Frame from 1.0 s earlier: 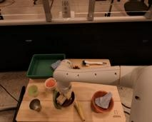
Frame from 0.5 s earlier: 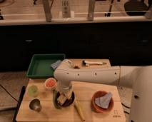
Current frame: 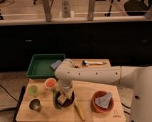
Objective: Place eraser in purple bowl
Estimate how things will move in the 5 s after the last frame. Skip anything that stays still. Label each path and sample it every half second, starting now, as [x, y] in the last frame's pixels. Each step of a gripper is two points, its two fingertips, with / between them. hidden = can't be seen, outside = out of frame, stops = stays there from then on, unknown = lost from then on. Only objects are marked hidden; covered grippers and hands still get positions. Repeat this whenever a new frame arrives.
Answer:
robot gripper: [69, 99]/[62, 94] [71, 100]/[60, 93] [73, 101]/[57, 91] [74, 101]/[57, 91] stops

